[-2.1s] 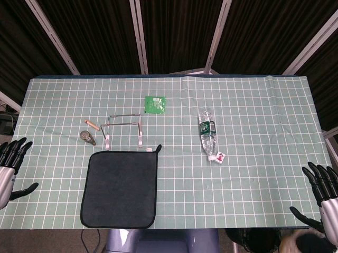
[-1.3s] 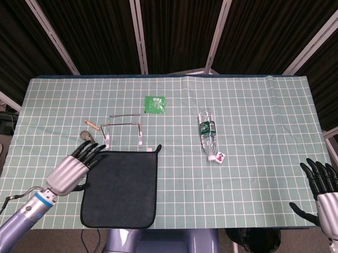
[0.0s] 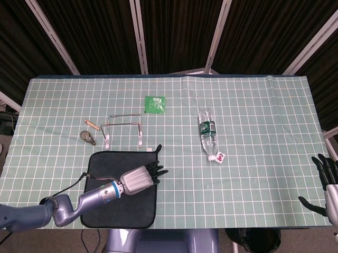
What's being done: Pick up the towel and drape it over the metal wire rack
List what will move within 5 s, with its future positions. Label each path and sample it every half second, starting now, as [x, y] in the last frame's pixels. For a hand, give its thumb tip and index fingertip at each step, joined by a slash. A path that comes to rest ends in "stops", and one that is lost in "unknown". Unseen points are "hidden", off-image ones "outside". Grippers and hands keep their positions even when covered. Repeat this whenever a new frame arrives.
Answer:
grey and blue towel: [120, 190] [120, 190] [120, 190] [118, 190] [113, 190] [104, 190] [102, 189] stops
left hand: [155, 182]/[160, 181] [156, 181]/[161, 181] [153, 181]/[158, 181] [148, 181]/[153, 180] [131, 179]/[136, 177] [99, 181]/[104, 177] [90, 183]/[97, 179] [85, 185]/[97, 178] [87, 197]/[108, 178] [106, 197]/[119, 186] [114, 193]/[121, 188]
right hand: [299, 198]/[312, 158] [299, 198]/[311, 158] [298, 198]/[311, 158] [297, 198]/[309, 158] [295, 200]/[307, 160] [293, 201]/[303, 161] [291, 202]/[300, 162] [290, 203]/[299, 163] [292, 203]/[301, 163] [294, 203]/[304, 163] [294, 202]/[305, 162]

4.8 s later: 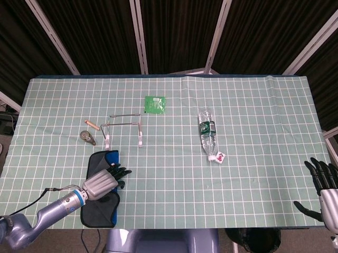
left hand: [114, 193]/[123, 187] [114, 192]/[119, 189] [101, 197]/[106, 193] [72, 221]/[97, 200] [79, 205]/[101, 177] [106, 184]/[124, 173] [118, 173]/[124, 166] [119, 173]/[123, 167] [111, 173]/[116, 166] [88, 164]/[94, 153] [80, 167]/[96, 139]
right hand: [294, 202]/[305, 162] [294, 201]/[305, 161] [292, 203]/[302, 163] [288, 206]/[295, 167] [287, 207]/[294, 167] [290, 203]/[298, 164] [292, 202]/[301, 162] [292, 201]/[301, 162] [292, 202]/[300, 162] [288, 203]/[295, 164] [287, 204]/[295, 164]

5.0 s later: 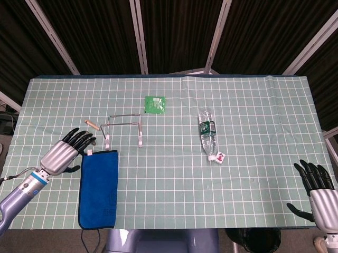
grey and blue towel: [98, 190] [98, 190] [98, 190] [98, 190] [98, 190] [99, 190] [98, 190] [100, 183] [95, 158] [98, 134] [104, 132]
left hand: [80, 167]/[96, 139] [92, 170]/[108, 149] [104, 164]/[116, 148] [106, 160]/[117, 146] [111, 157]/[120, 146] [114, 154]/[119, 148] [114, 152]/[116, 149] [106, 148]/[108, 145] [93, 131]/[96, 127] [98, 109]/[101, 104] [106, 109]/[110, 102]
right hand: [287, 204]/[295, 164] [288, 204]/[296, 165] [291, 201]/[299, 162] [290, 201]/[298, 161] [290, 200]/[298, 161] [290, 200]/[298, 161] [290, 201]/[298, 161] [290, 203]/[299, 163] [292, 205]/[302, 164] [294, 203]/[304, 163] [295, 202]/[306, 162]

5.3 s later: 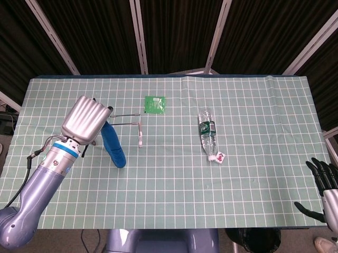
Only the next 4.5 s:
grey and blue towel: [106, 137] [118, 129] [108, 130] [105, 131] [112, 128] [117, 124] [118, 124] [120, 129] [120, 135] [120, 135]
left hand: [107, 116]/[111, 110] [111, 110]/[115, 104] [100, 108]/[103, 101] [97, 106]/[101, 100] [108, 101]/[111, 94] [110, 93]/[113, 86] [114, 90]/[118, 83] [124, 98]/[128, 82] [125, 111]/[129, 79] [118, 115]/[122, 80]

